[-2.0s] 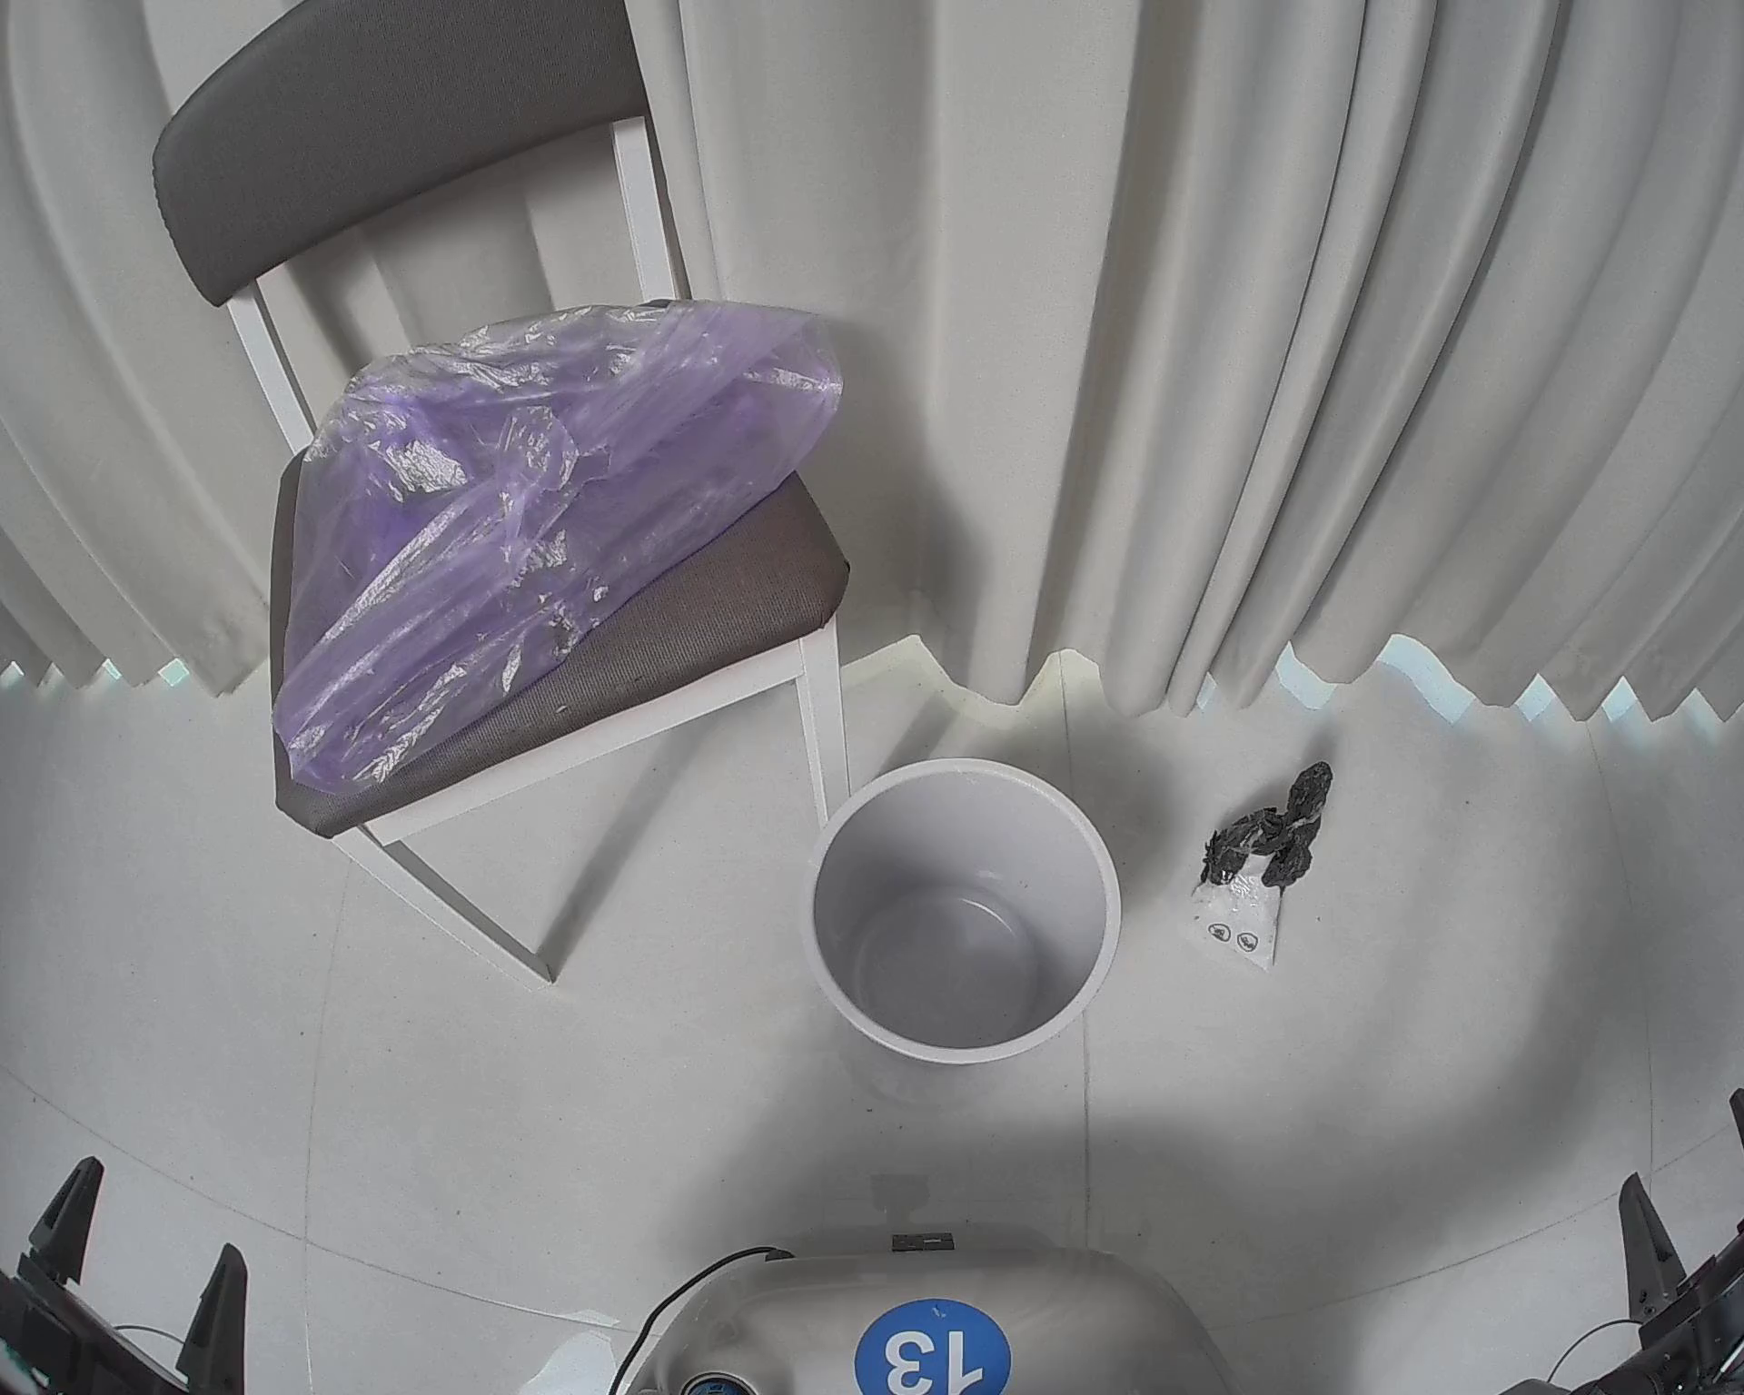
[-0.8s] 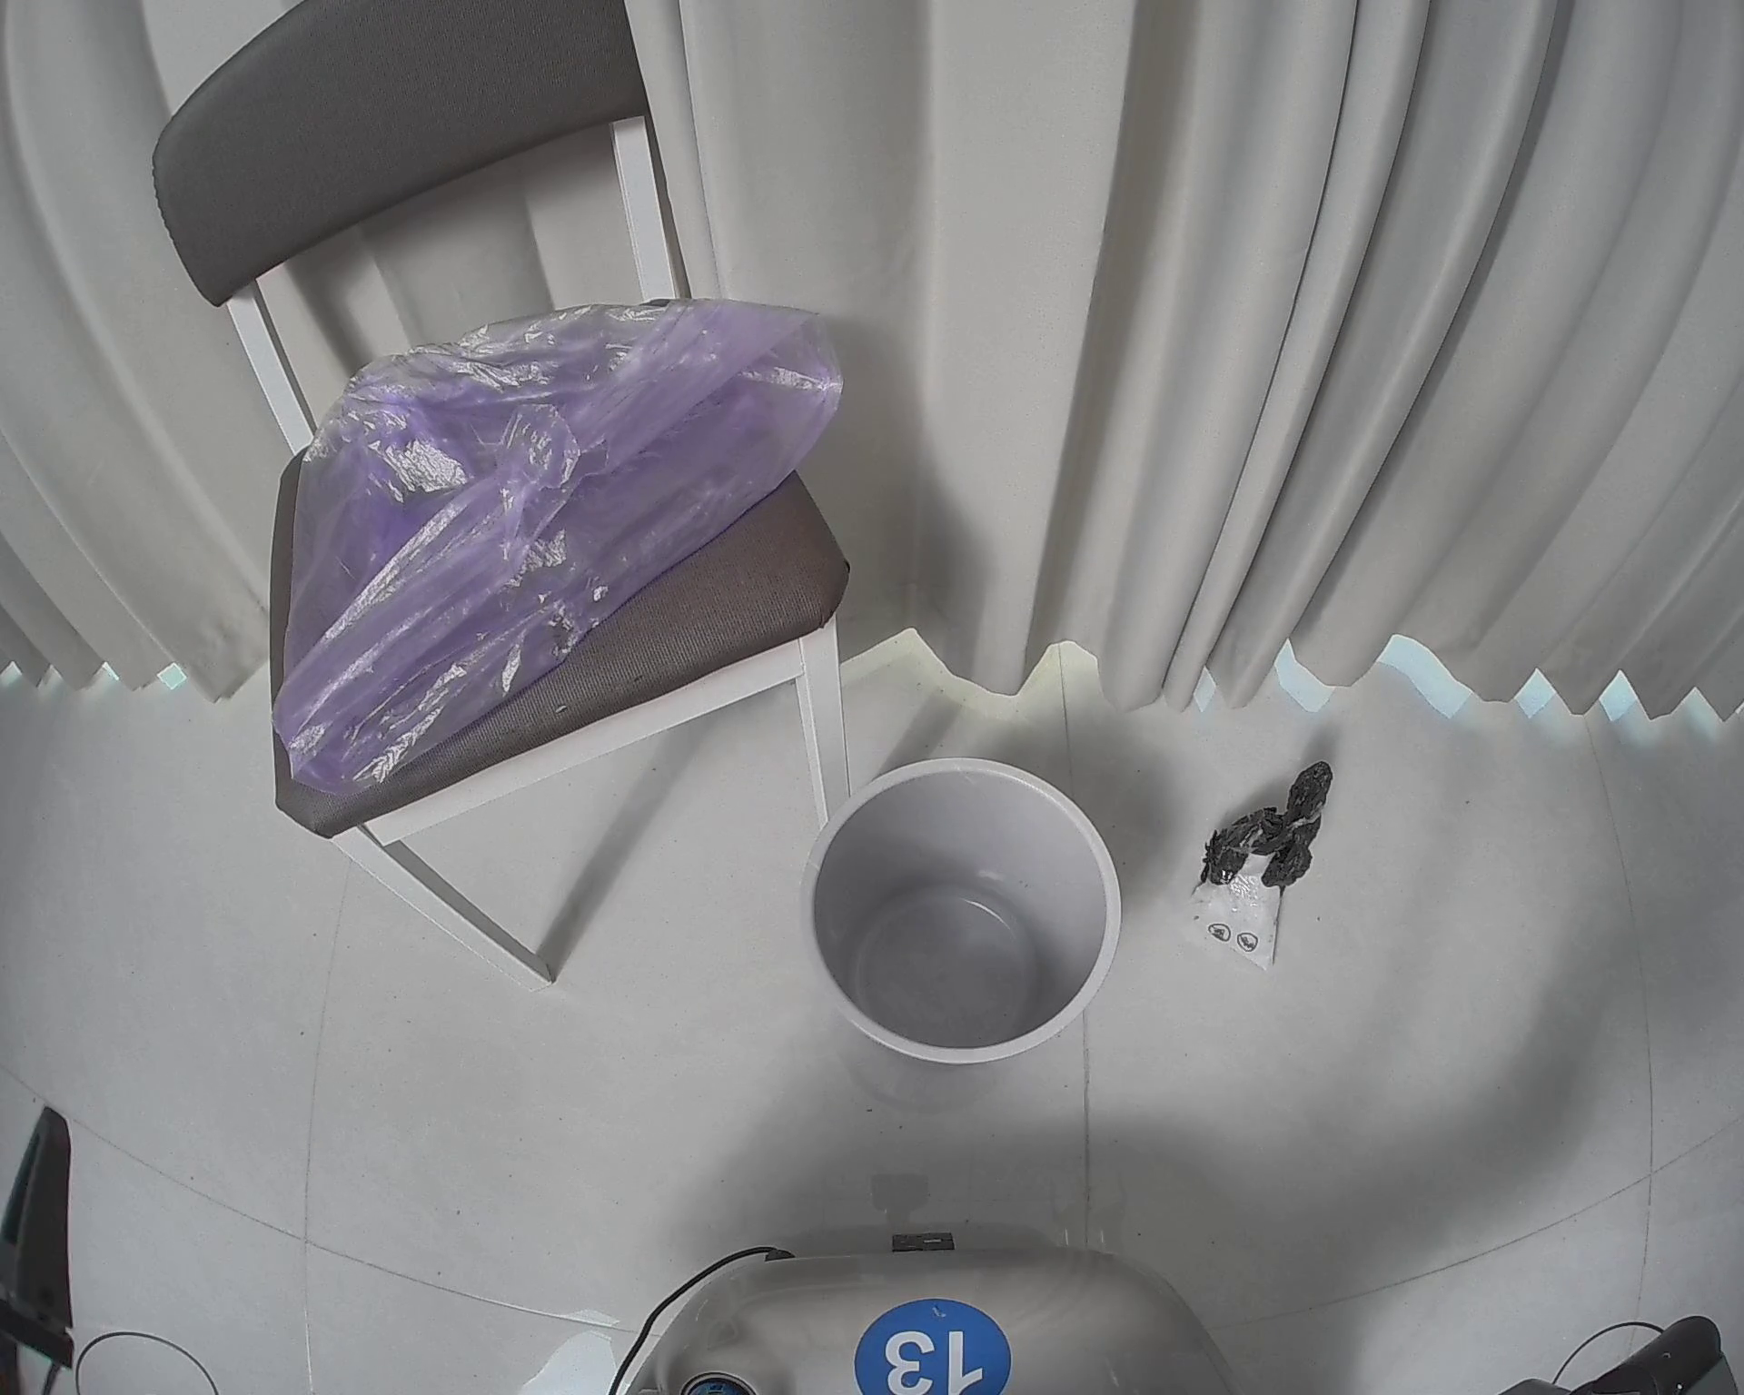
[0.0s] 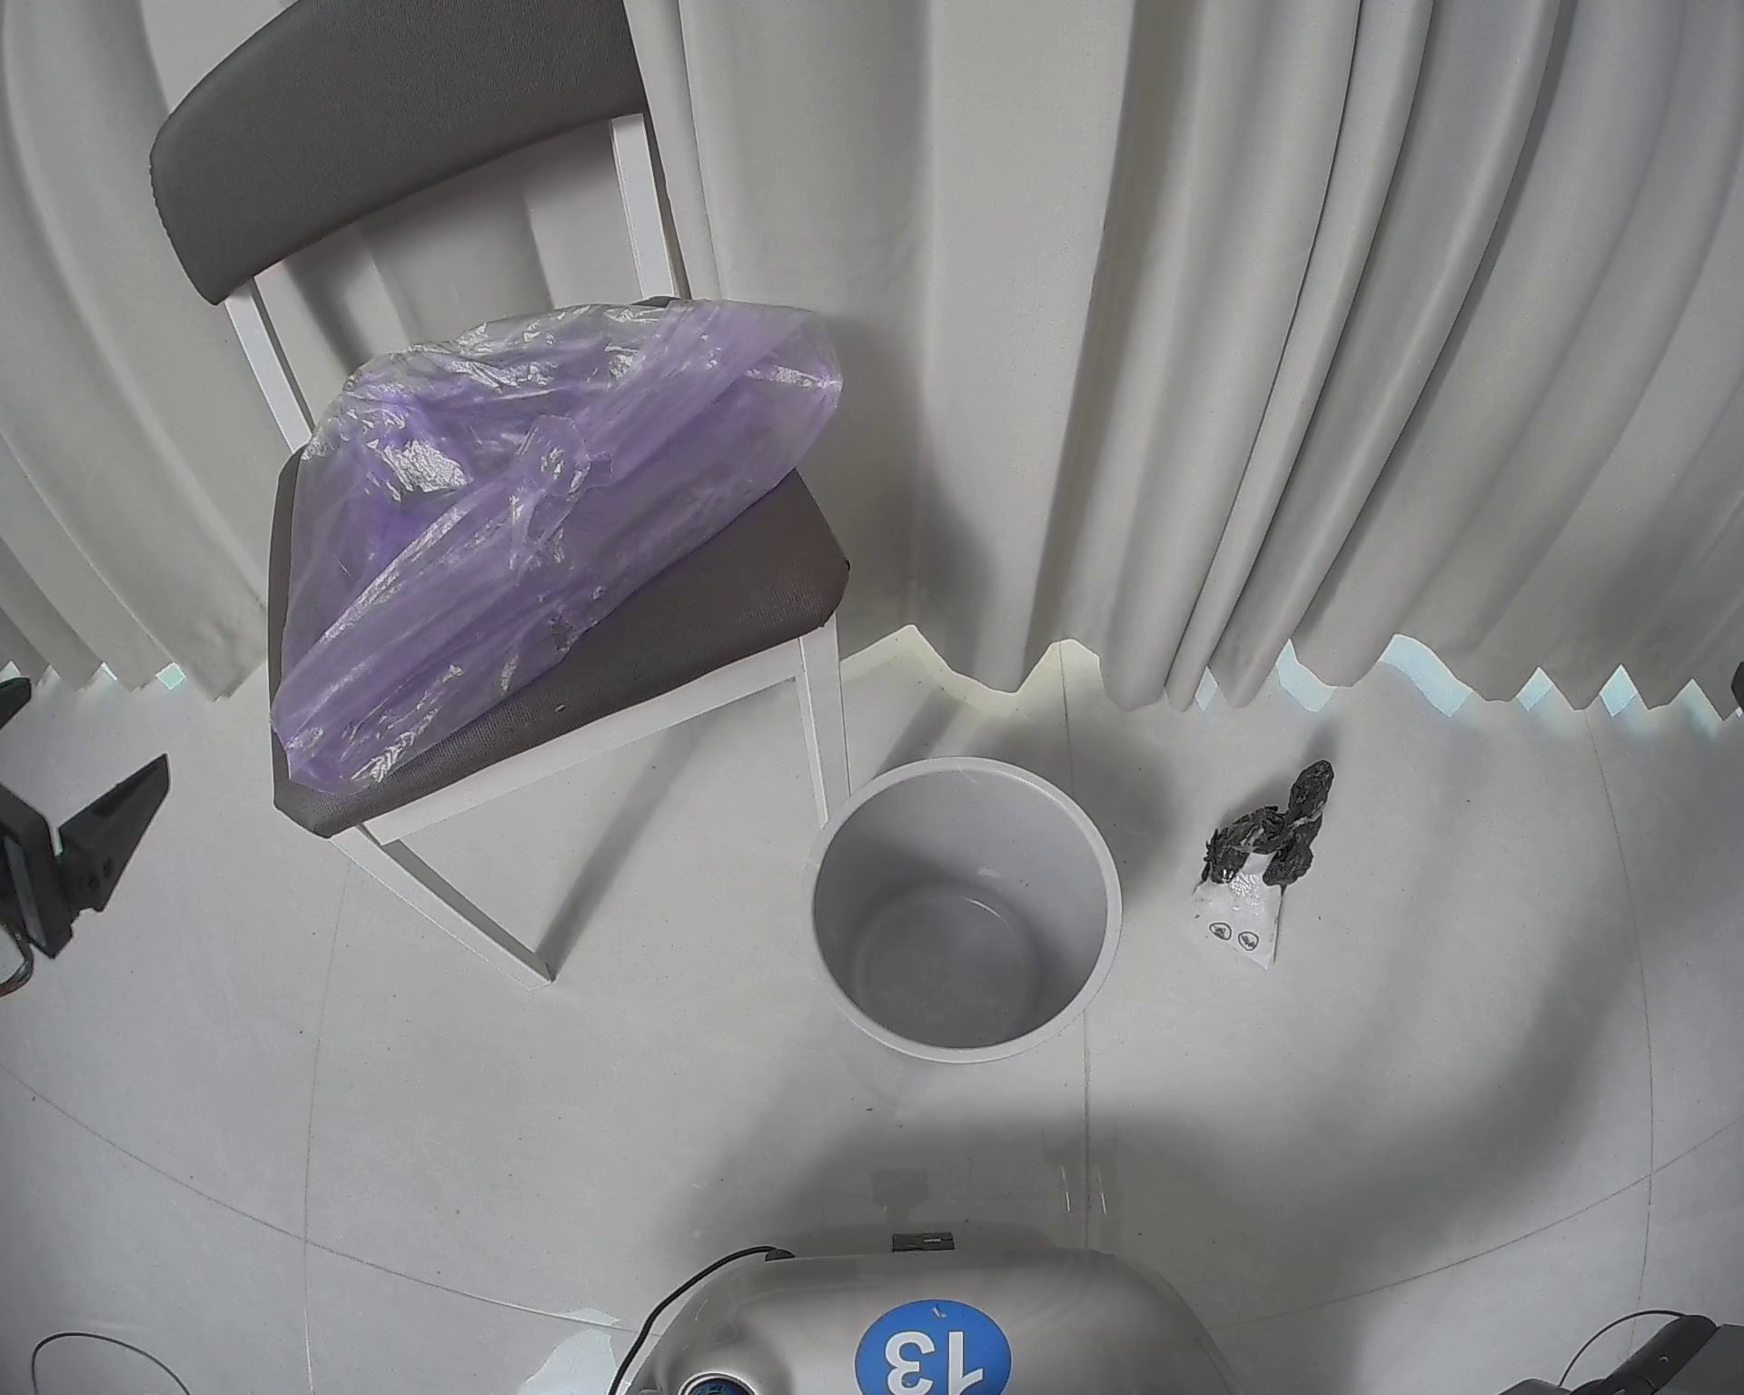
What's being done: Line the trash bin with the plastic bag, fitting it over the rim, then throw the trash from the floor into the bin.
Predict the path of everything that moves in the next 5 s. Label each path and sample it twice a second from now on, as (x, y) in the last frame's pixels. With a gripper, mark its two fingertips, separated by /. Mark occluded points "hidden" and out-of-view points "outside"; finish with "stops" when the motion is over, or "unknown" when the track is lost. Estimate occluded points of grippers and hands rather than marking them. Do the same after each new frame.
robot's left gripper: (50, 698)/(181, 783) (185, 691)/(315, 774) (240, 684)/(364, 764) (217, 637)/(342, 720) (199, 635)/(326, 708) (203, 638)/(332, 692) (218, 684)/(343, 765) (175, 666)/(296, 755) (194, 630)/(317, 721) (219, 612)/(342, 704) (212, 600)/(334, 689)
robot's right gripper: (1739, 684)/outside (1703, 697)/outside (1690, 706)/(1736, 681) (1689, 707)/(1735, 683) (1688, 716)/(1733, 688) stops

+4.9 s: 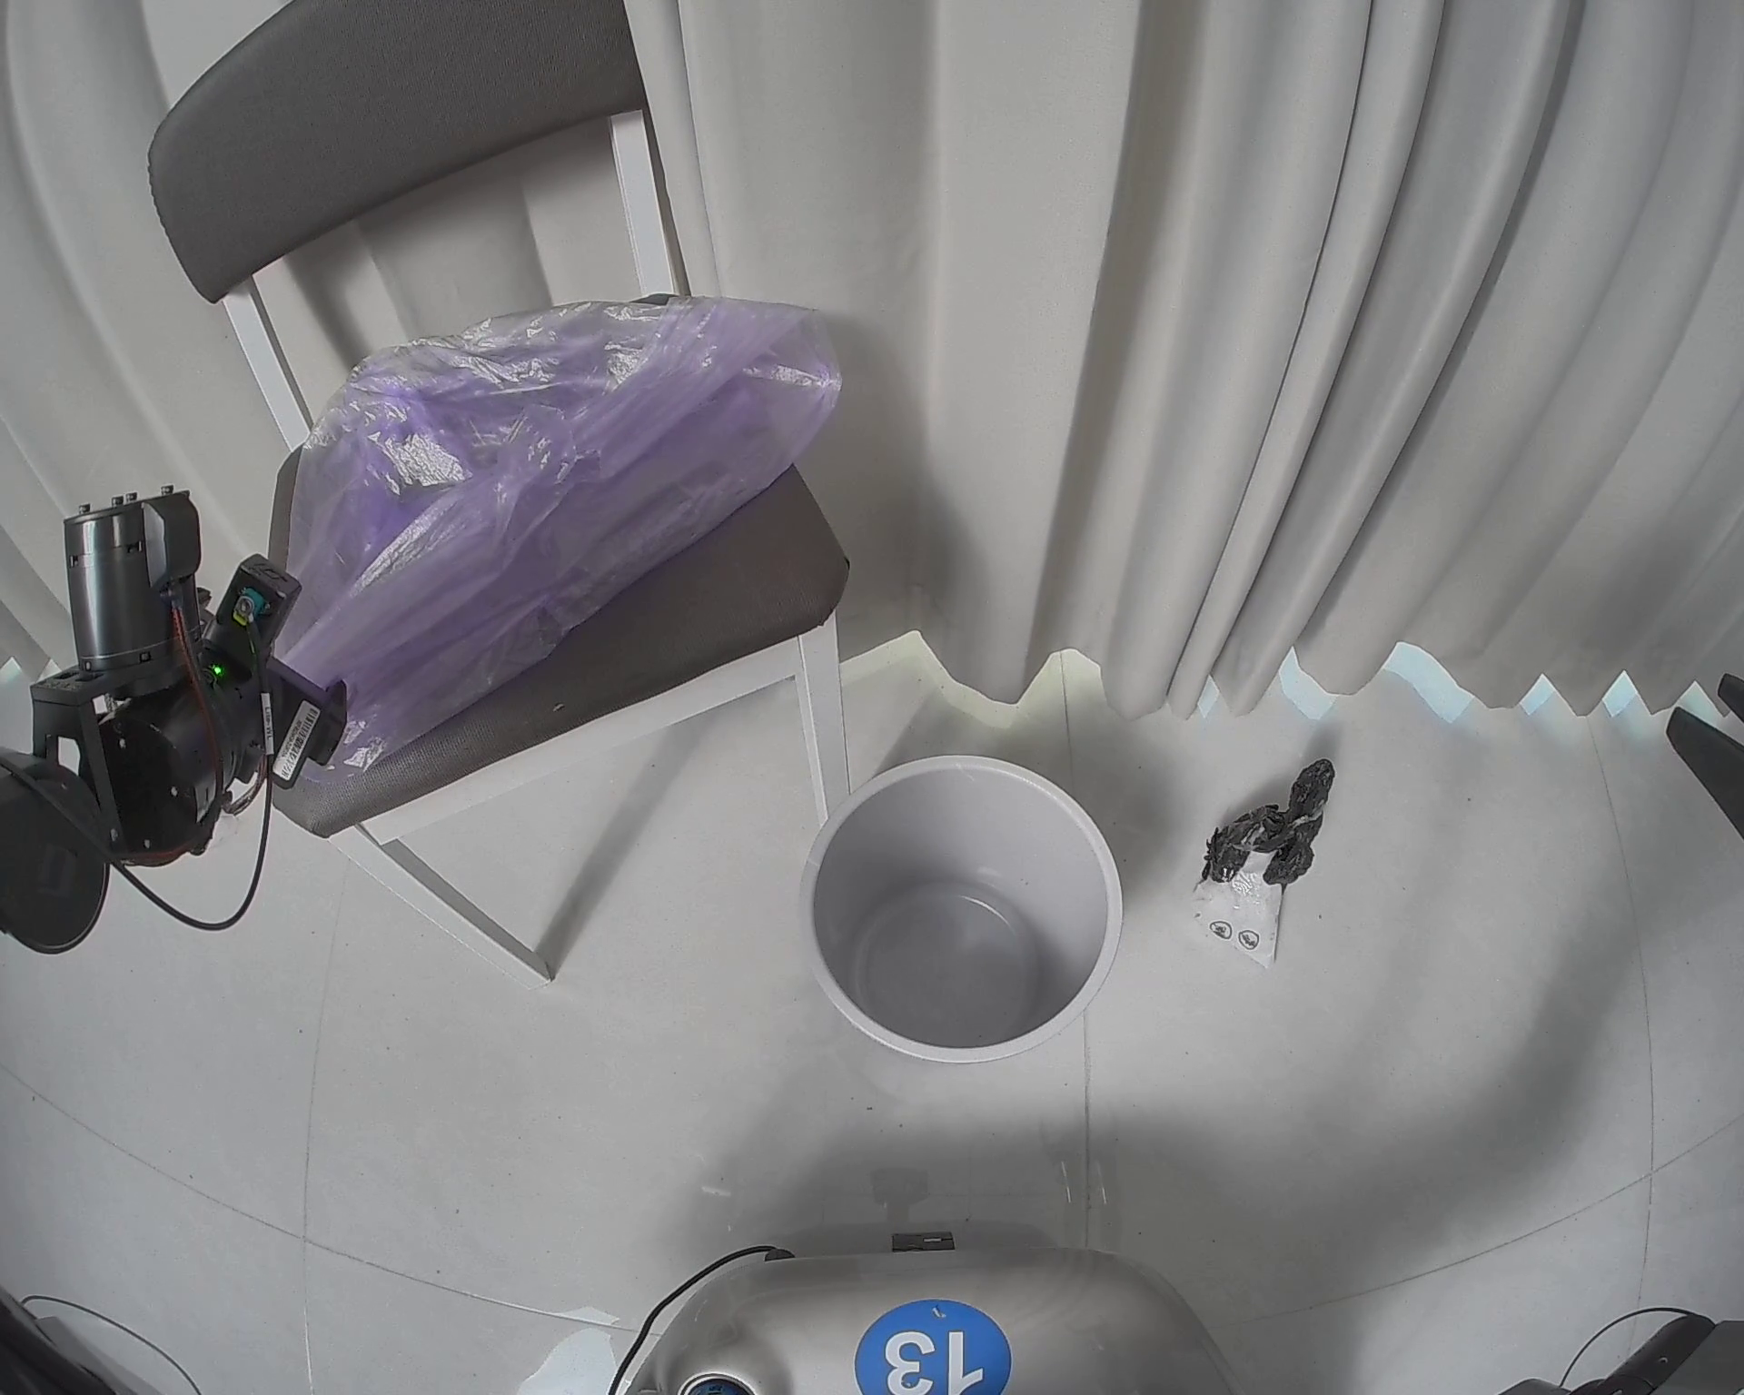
purple plastic bag: (529, 504) (529, 504) (523, 501) (513, 492) (506, 478) (501, 439) (516, 360) (571, 346) (636, 373) (687, 417) (692, 441)
robot's left gripper: (212, 605)/(335, 694) (251, 632)/(293, 663) (253, 630)/(259, 634) (218, 562)/(224, 566) (208, 452)/(214, 456) (237, 292)/(244, 295) (310, 118)/(318, 119) (401, 52)/(410, 53) (493, 34)/(503, 35) outside outside
robot's right gripper: (1683, 727)/(1727, 696) (1681, 731)/(1726, 699) (1666, 736)/(1715, 705) (1621, 825)/(1679, 760) (1578, 903)/(1649, 824) (1558, 919)/(1630, 837) (1546, 793)/(1618, 732) (1430, 766)/(1532, 719) (1369, 815)/(1483, 748) (1332, 842)/(1448, 765) (1184, 926)/(1330, 843)

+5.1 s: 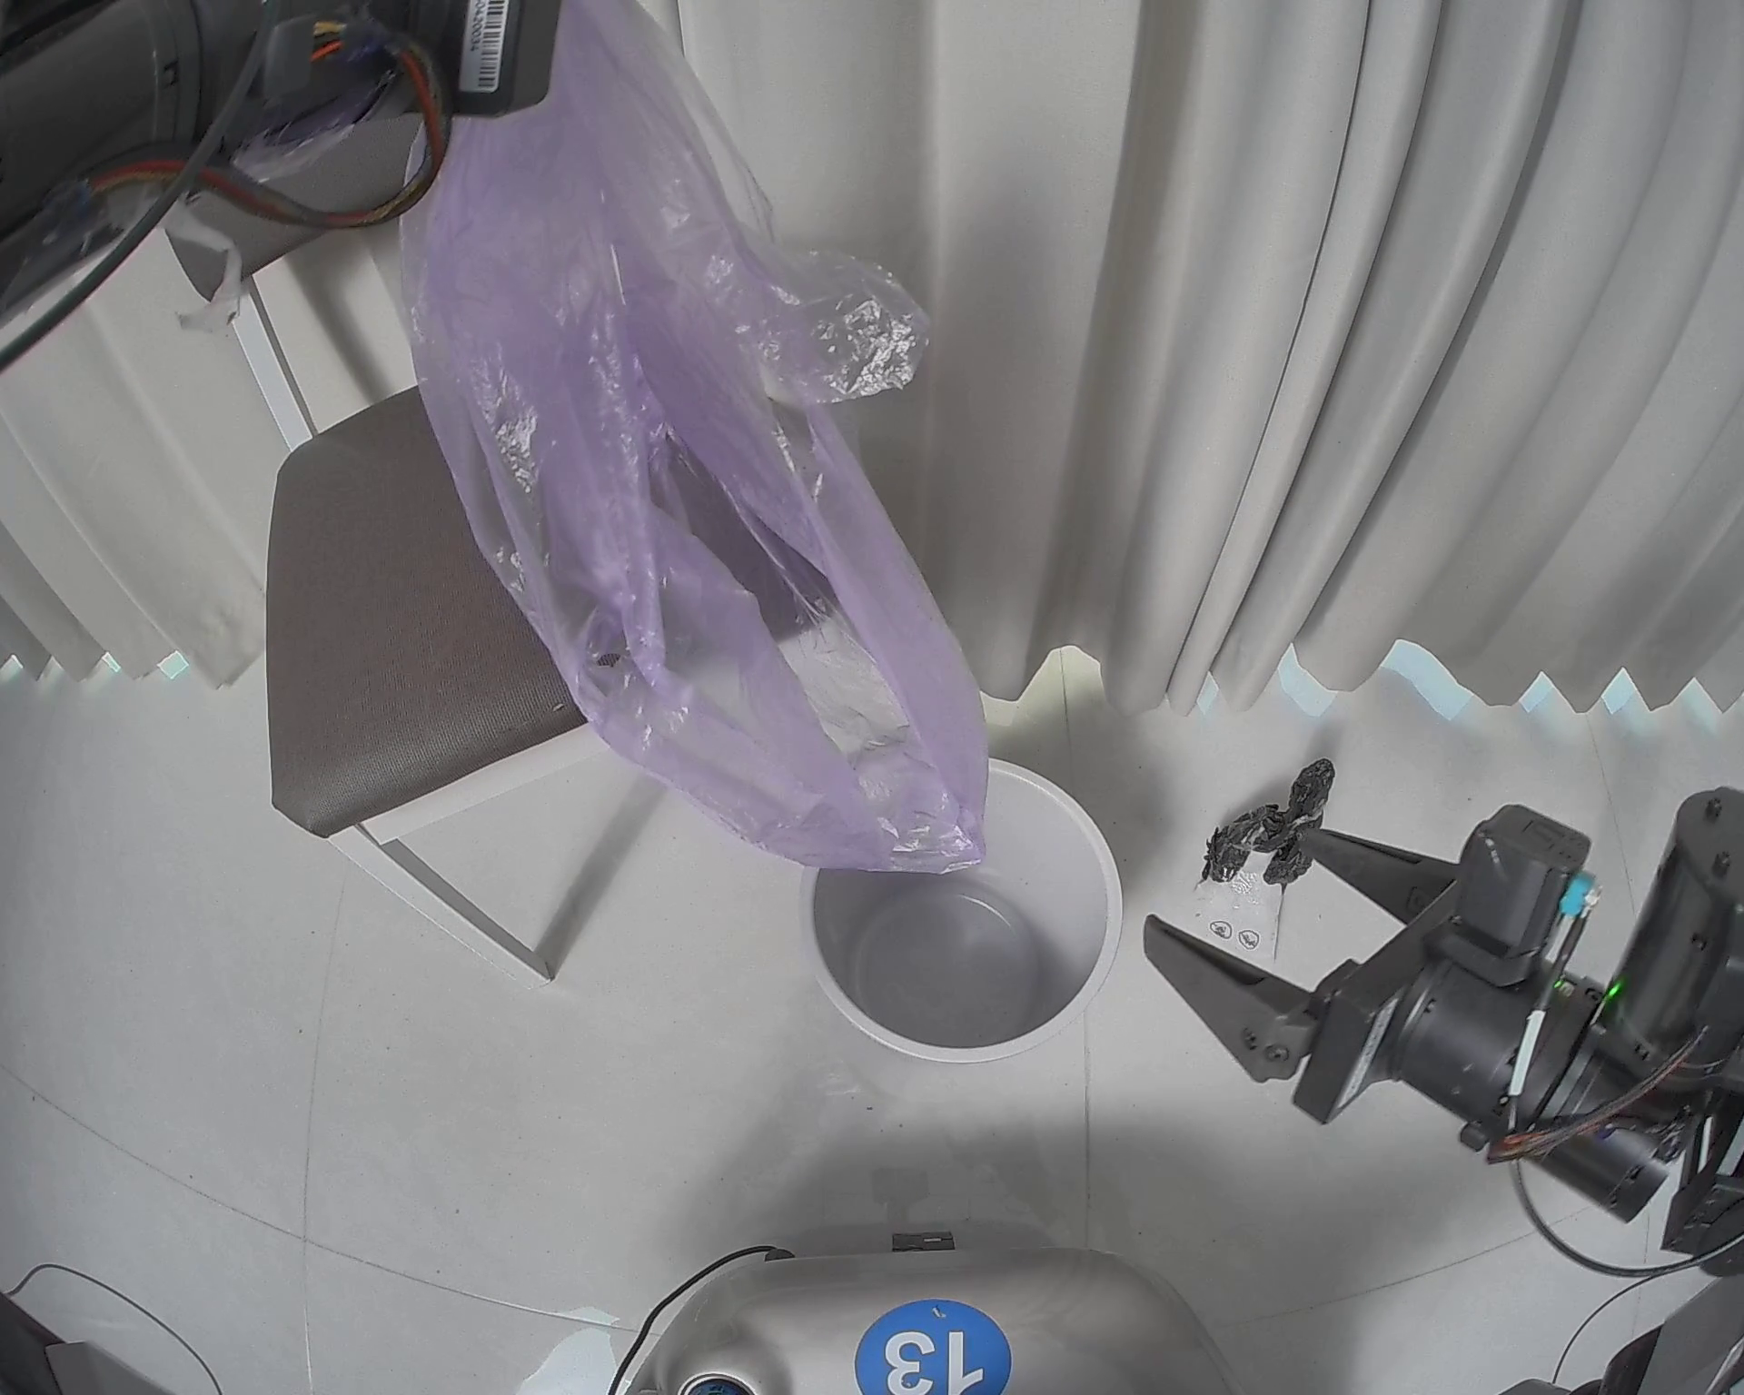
purple plastic bag: (692, 444) (670, 430) (640, 436) (649, 445) (657, 455) (663, 451) (703, 470) (800, 556) (907, 657) (1014, 758) (1067, 877)
robot's left gripper: outside outside outside outside outside outside (570, 10)/(583, 11) (563, 81)/(576, 82) (598, 184)/(609, 187) (614, 485)/(624, 491) (652, 700)/(661, 706)
robot's right gripper: (1138, 942)/(1294, 860) (968, 938)/(1156, 902) (895, 904)/(1086, 886) (850, 882)/(1040, 866) (865, 832)/(1049, 829) (899, 798)/(1079, 799) (1001, 753)/(1010, 753) (1173, 688)/(1181, 687) (1379, 653)/(1386, 652) (1538, 652)/(1543, 652) (1527, 770)/(1532, 767)

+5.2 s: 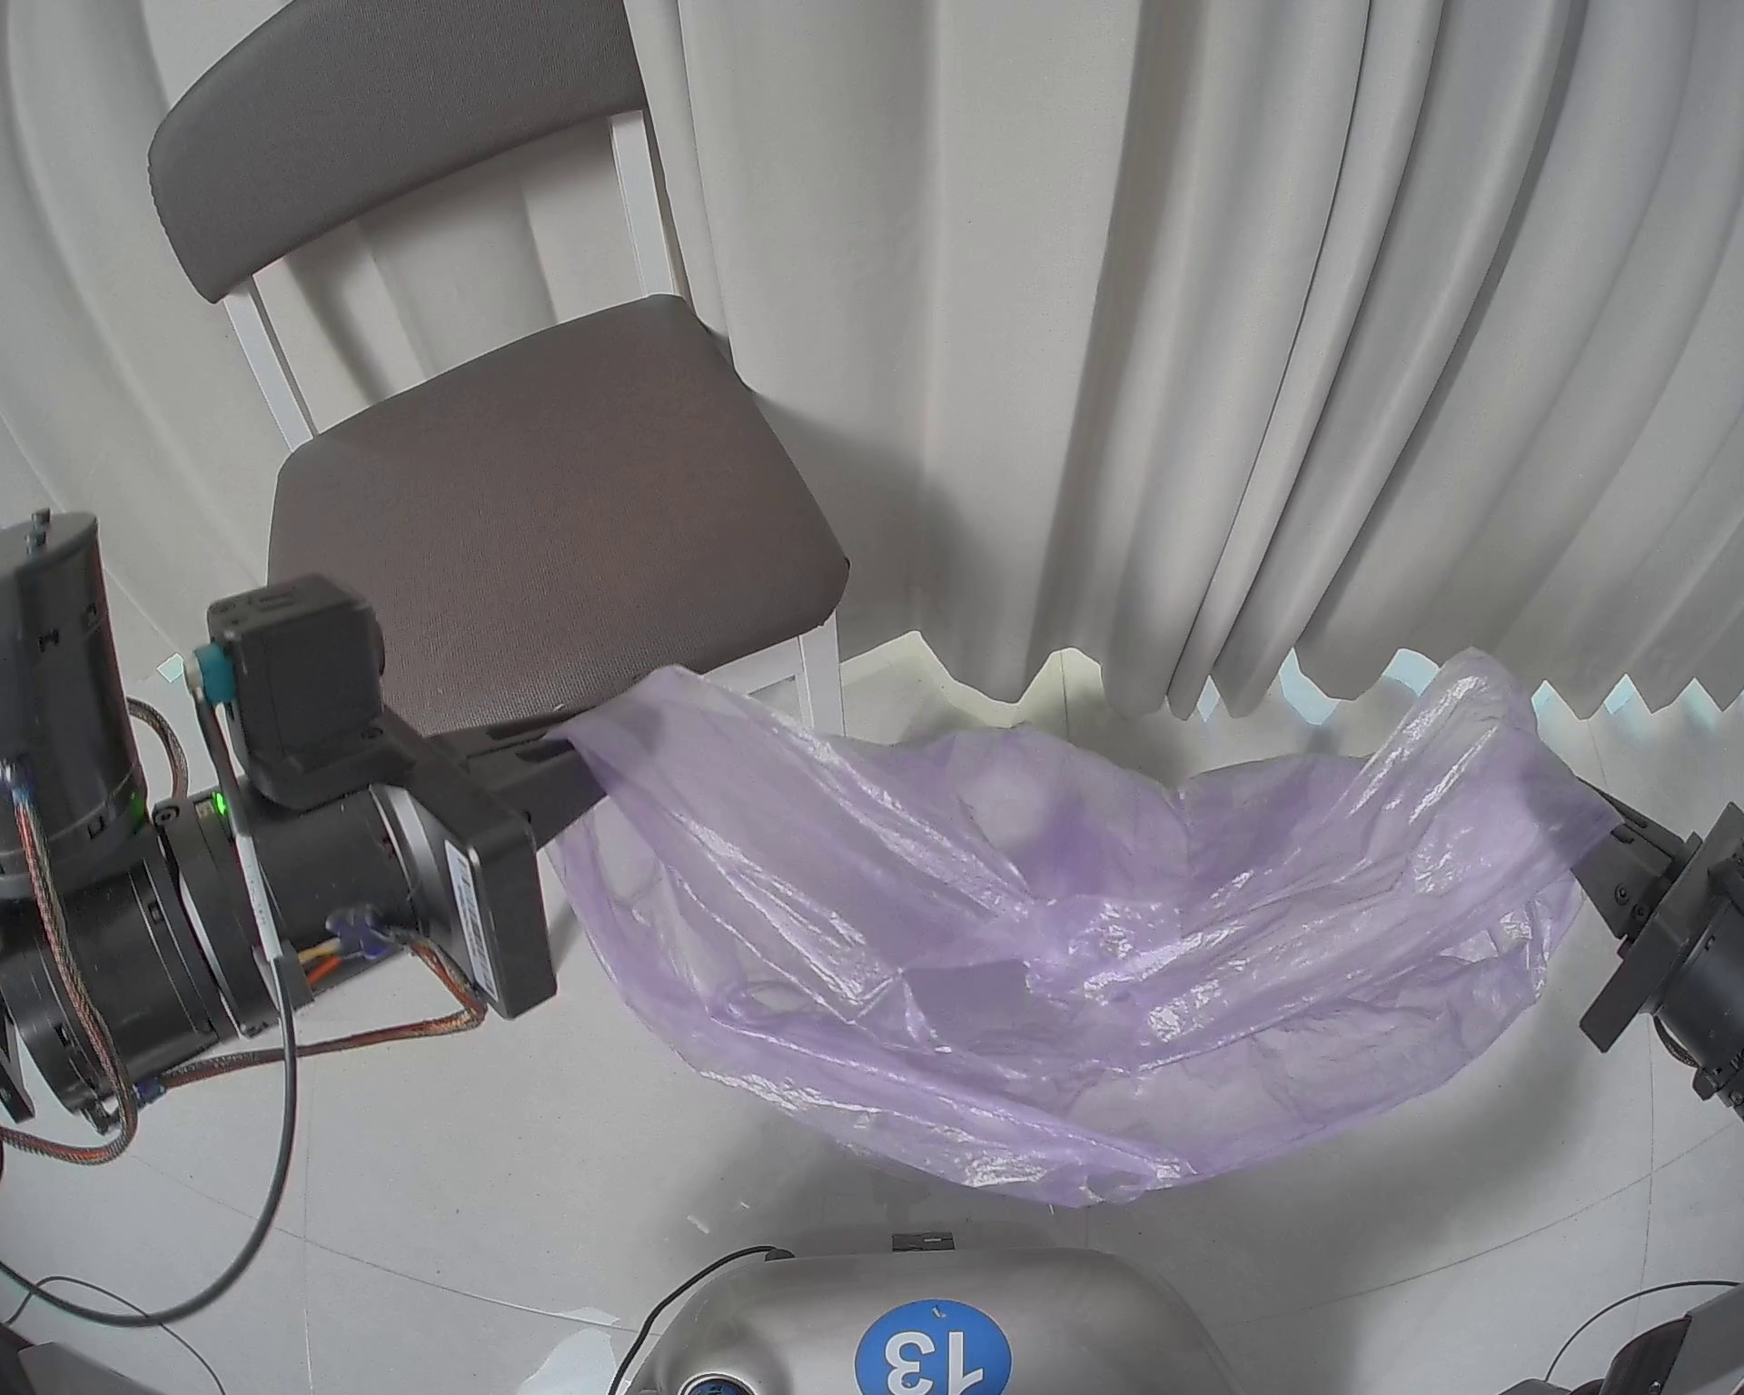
purple plastic bag: (1074, 929) (1098, 1008) (1118, 1048) (1128, 1044) (1099, 1004) (1056, 952) (1046, 918) (1039, 946) (1057, 976) (1070, 996) (1063, 975)
robot's left gripper: (654, 761)/(664, 767) (678, 854)/(687, 860) (850, 895)/(860, 900) (992, 907)/(1001, 911) (975, 886)/(984, 889) (911, 818)/(918, 817) (912, 833)/(919, 832) (920, 886)/(927, 886) (953, 939)/(961, 939) (958, 979)/(965, 979) (884, 932)/(890, 932)
robot's right gripper: (1539, 790)/(1544, 787) (1534, 854)/(1539, 850) (1394, 881)/(1398, 877) (1252, 923)/(1258, 918) (1189, 888)/(1195, 884) (1147, 812)/(1154, 810) (1140, 788)/(1147, 786) (1162, 884)/(1168, 881) (1197, 915)/(1203, 912) (1208, 904)/(1214, 901) (1188, 836)/(1194, 834)

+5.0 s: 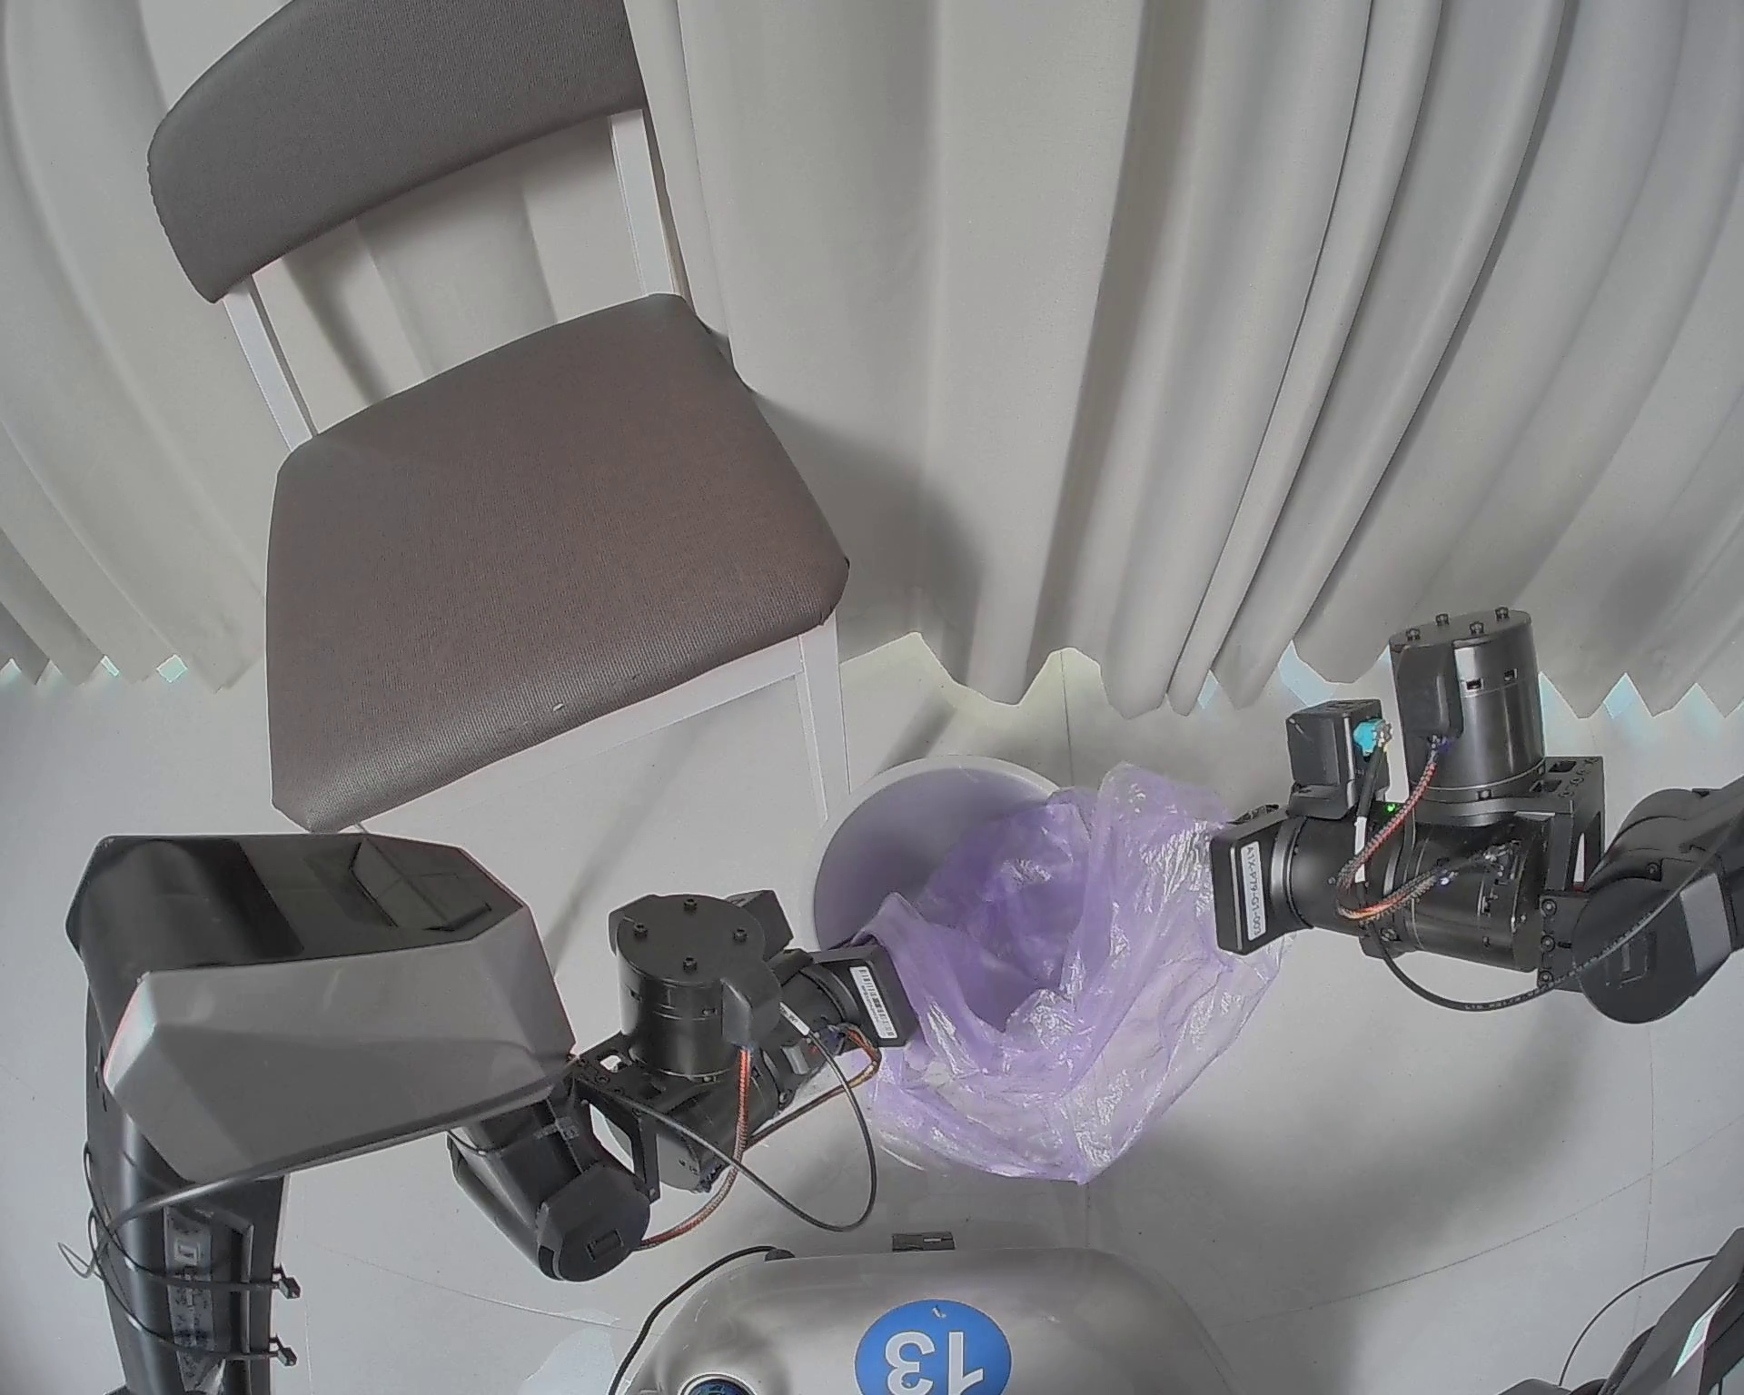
purple plastic bag: (1063, 975) (1041, 962) (1026, 957) (1011, 952) (1015, 945) (1026, 945) (1013, 964) (1005, 989) (1011, 1016) (1005, 993) (1016, 990)
robot's left gripper: (884, 932)/(890, 932) (811, 901)/(816, 900) (788, 879)/(794, 878) (764, 858)/(770, 858) (790, 863)/(796, 862) (795, 874)/(801, 874) (781, 900)/(787, 900) (756, 916)/(762, 917) (757, 982)/(763, 983) (769, 921)/(775, 922) (793, 937)/(799, 938)
robot's right gripper: (1188, 836)/(1194, 834) (1185, 817)/(1191, 816) (1189, 844)/(1195, 842) (1212, 836)/(1218, 835) (1225, 826)/(1231, 825) (1250, 823)/(1256, 822) (1269, 874)/(1275, 872) (1251, 987)/(1257, 984) (1289, 1022)/(1294, 1018) (1243, 933)/(1249, 931) (1258, 931)/(1264, 929)

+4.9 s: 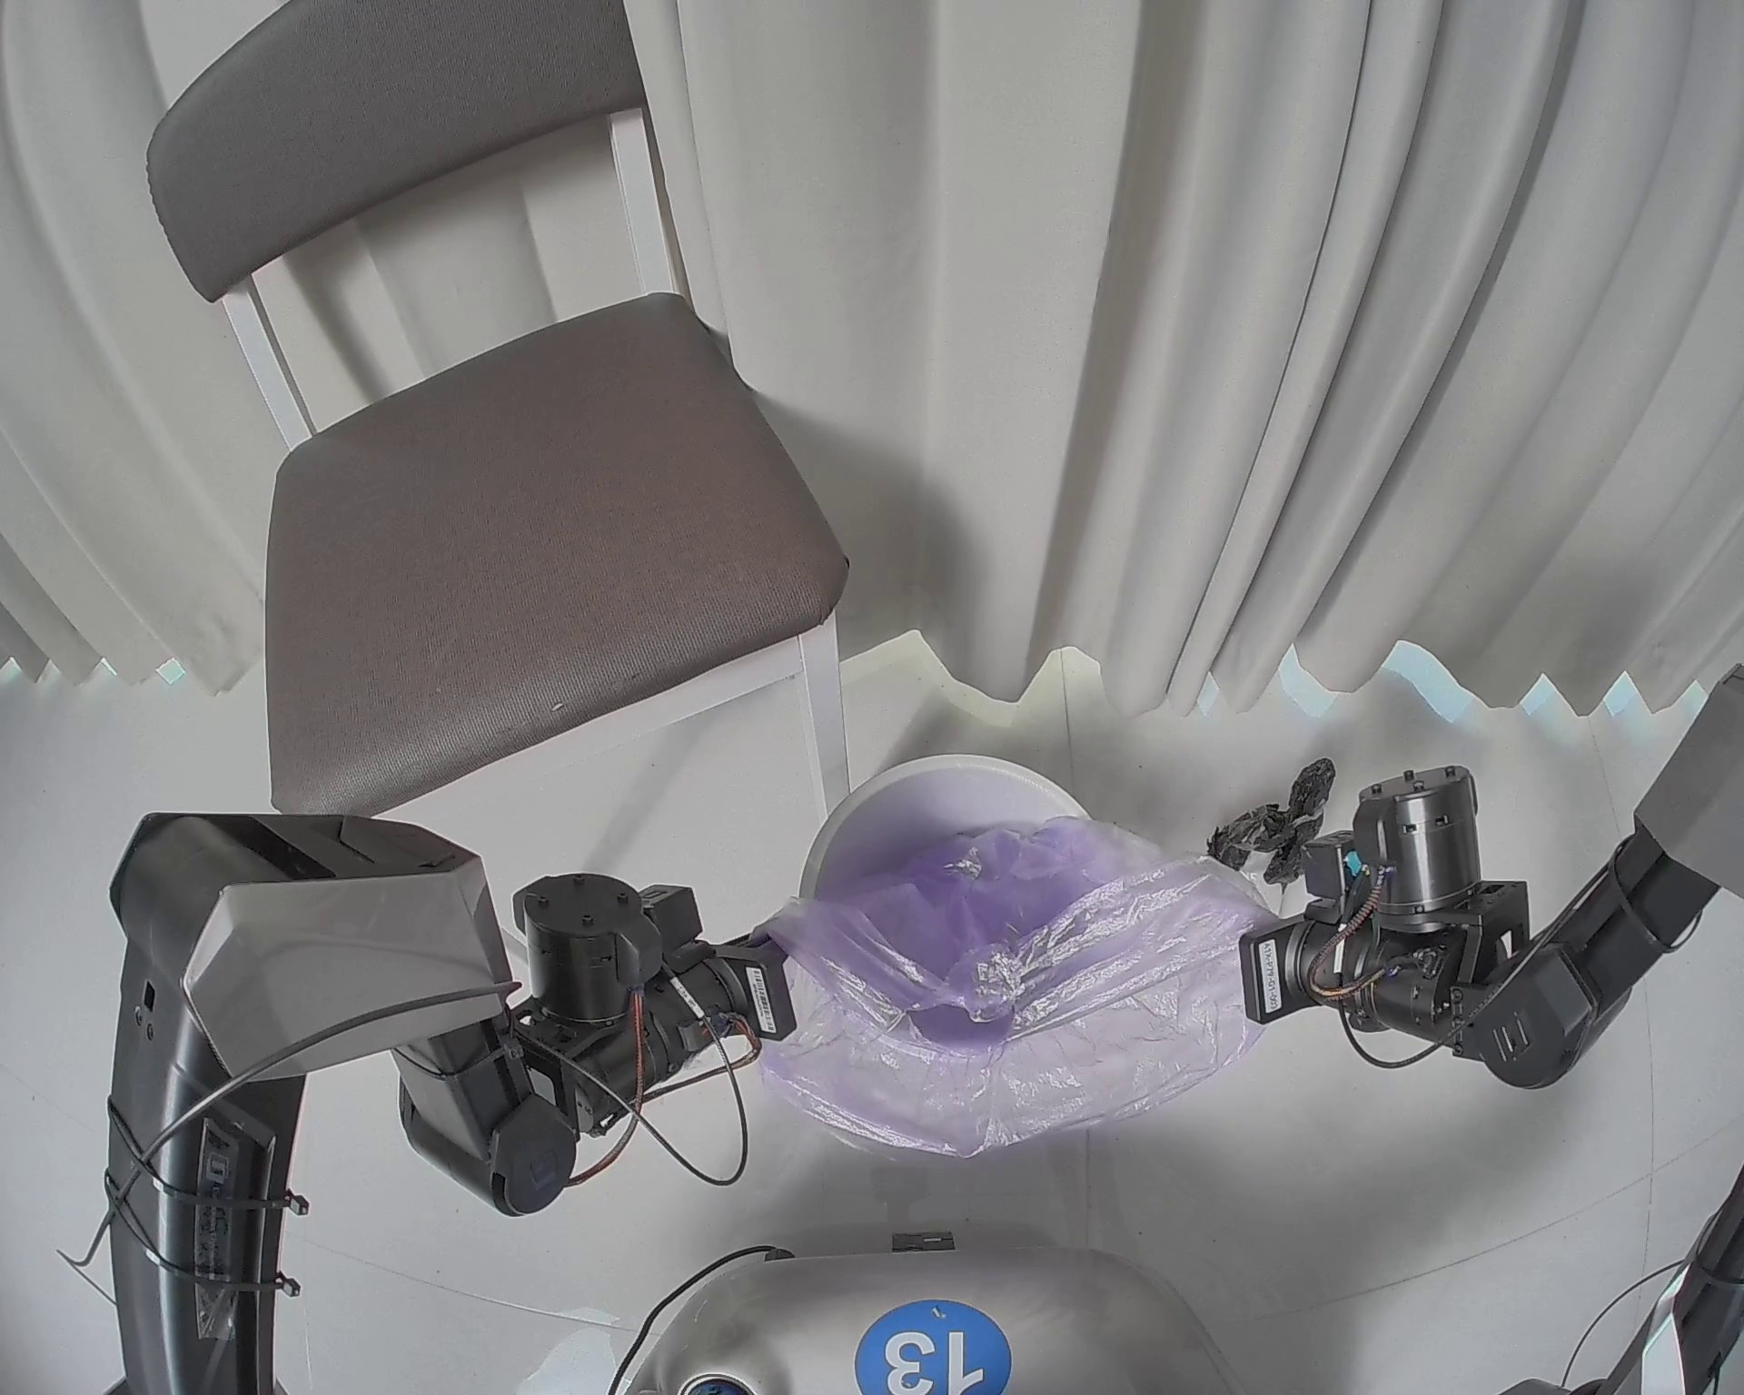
purple plastic bag: (1014, 989) (1025, 992) (1037, 990) (1050, 988) (1063, 986) (1065, 988) (1065, 984) (1024, 981) (962, 981) (939, 980) (962, 989)
robot's left gripper: (792, 939)/(798, 939) (799, 948)/(804, 949) (811, 959)/(817, 960) (818, 968)/(824, 969) (822, 970)/(827, 971) (822, 966)/(827, 967) (820, 966)/(826, 967) (766, 954)/(771, 955) (720, 897)/(725, 898) (725, 906)/(730, 907) (748, 938)/(753, 939)
robot's right gripper: (1251, 933)/(1257, 931) (1275, 931)/(1280, 929) (1290, 916)/(1296, 914) (1317, 896)/(1323, 894) (1323, 890)/(1329, 888) (1333, 905)/(1339, 902) (1334, 908)/(1339, 905) (1287, 916)/(1293, 913) (1201, 928)/(1206, 926) (1186, 944)/(1191, 942) (1196, 951)/(1200, 949)

